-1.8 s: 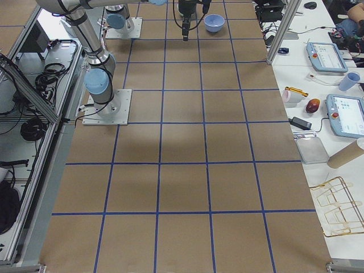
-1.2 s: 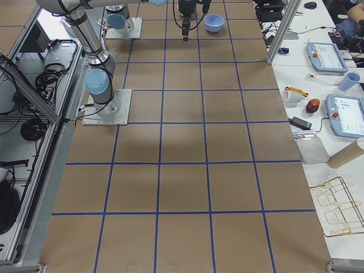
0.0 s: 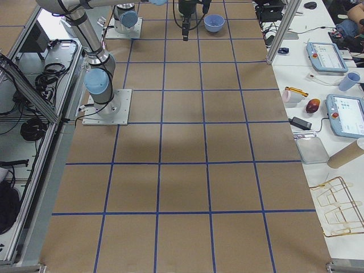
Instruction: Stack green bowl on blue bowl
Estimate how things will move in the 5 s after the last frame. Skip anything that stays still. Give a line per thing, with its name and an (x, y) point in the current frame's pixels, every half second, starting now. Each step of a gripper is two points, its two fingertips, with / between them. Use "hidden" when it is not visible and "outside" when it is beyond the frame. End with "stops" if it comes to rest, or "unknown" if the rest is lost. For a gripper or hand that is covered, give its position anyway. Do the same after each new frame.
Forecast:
robot's left gripper: outside outside outside outside/(186, 0) outside/(184, 4) (182, 2)/(182, 7) (181, 4)/(182, 9) (181, 6)/(182, 10) stops

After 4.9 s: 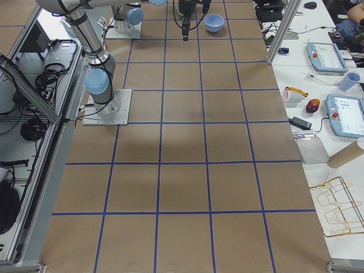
green bowl: (185, 10) (185, 9) (185, 9) hidden hidden (194, 3) (200, 5) (208, 8) (216, 11) (216, 12) (217, 14)
robot's left gripper: (182, 8)/(182, 9) (182, 8)/(182, 8) (183, 7)/(183, 7) (185, 5)/(185, 6) (188, 1)/(188, 2) outside (201, 3)/(201, 3) (208, 6)/(208, 6) (210, 10)/(210, 10) (211, 12)/(211, 13) (211, 13)/(211, 13)

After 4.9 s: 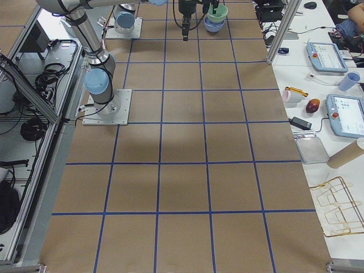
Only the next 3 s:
robot's left gripper: (211, 13)/(211, 13) (210, 13)/(211, 14) (209, 13)/(210, 14) (207, 6)/(210, 10) outside/(208, 3) outside outside

